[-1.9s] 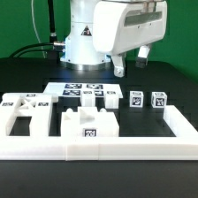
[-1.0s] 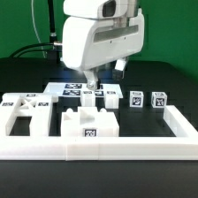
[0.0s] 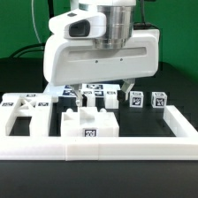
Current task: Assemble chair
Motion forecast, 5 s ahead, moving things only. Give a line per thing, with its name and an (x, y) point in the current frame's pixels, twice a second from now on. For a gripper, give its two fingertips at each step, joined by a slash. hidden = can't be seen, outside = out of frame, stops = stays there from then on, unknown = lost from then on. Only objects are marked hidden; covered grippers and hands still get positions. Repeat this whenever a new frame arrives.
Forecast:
white chair seat: (90, 123) (90, 123) (89, 123) (88, 124) (86, 124) (102, 124) (131, 126) (141, 127) (143, 127) stops
gripper: (86, 105)/(119, 101) (89, 112)/(125, 111) (91, 129)/(125, 126) (103, 128)/(114, 127) (108, 128)/(109, 128) (124, 127)/(126, 127) (154, 130)/(156, 130) (167, 132)/(169, 132) (159, 120)/(173, 119) (134, 94)/(169, 92) (121, 89)/(155, 88)

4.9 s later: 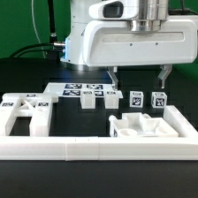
white chair leg: (111, 99) (111, 99) (111, 99) (111, 99) (111, 99) (111, 99) (111, 99) (111, 99) (112, 95) (113, 89) (115, 83)
gripper: (121, 89)/(155, 87) (102, 94)/(134, 92) (99, 96)/(130, 95) (101, 93)/(131, 92) (98, 92)/(127, 91) (98, 95)/(127, 94) (97, 98)/(125, 97) (99, 100)/(122, 100) (104, 100)/(116, 99) (105, 86)/(118, 85) (109, 78)/(122, 77)

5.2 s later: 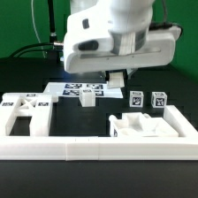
white chair leg: (116, 80) (124, 82) (131, 84) (140, 87) (150, 93) (160, 99) (168, 103) (169, 103) (170, 104) (171, 109) (170, 111)
gripper: (108, 79)/(122, 78) (111, 72)/(126, 71) (126, 68)/(142, 67) (134, 67)/(149, 67) (152, 68)/(167, 68) (163, 77)/(179, 76) (161, 85)/(176, 85) (165, 84)/(180, 84) (165, 84)/(179, 84) (164, 91)/(178, 91) (162, 95)/(177, 94)

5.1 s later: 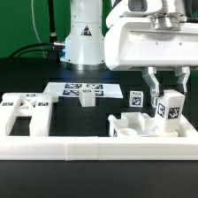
white chair seat: (142, 127) (142, 127) (142, 127) (142, 127) (142, 127) (142, 127) (142, 127) (147, 127) (153, 127) stops
white chair leg: (169, 112) (168, 111) (168, 111) (168, 111) (168, 111) (167, 111) (166, 111) (170, 112) (175, 112) (175, 112) (177, 112)
gripper: (162, 95)/(177, 94) (155, 83)/(188, 82) (155, 75)/(189, 75) (152, 92)/(185, 89) (150, 96)/(184, 92) (149, 103)/(180, 98) (159, 101)/(174, 99) (163, 101)/(180, 101) (169, 100)/(186, 102) (170, 100)/(185, 102) (181, 100)/(184, 104)

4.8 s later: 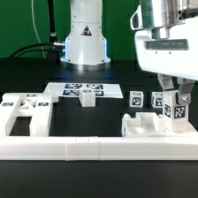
white chair leg: (175, 112) (179, 113) (179, 113) (179, 113) (179, 113) (179, 113) (179, 113) (179, 113) (179, 114) stops
gripper: (174, 100)/(182, 103) (182, 100)/(185, 104) (177, 98)/(196, 103) (166, 100)/outside (163, 101)/outside (163, 105)/outside (170, 106)/(191, 99) (172, 106)/(183, 99) (175, 104)/(180, 101) (172, 104)/(186, 102) (170, 104)/(188, 104)

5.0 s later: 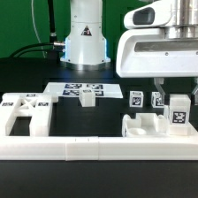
gripper: (170, 104)/(188, 104) (169, 103)/(186, 104) (175, 102)/(186, 105) (177, 101)/(185, 104) (167, 101)/(196, 105) (162, 102)/outside (163, 103)/outside (165, 106)/(195, 101) (169, 108)/(188, 100) (181, 110)/(180, 101) (188, 111)/(174, 101)

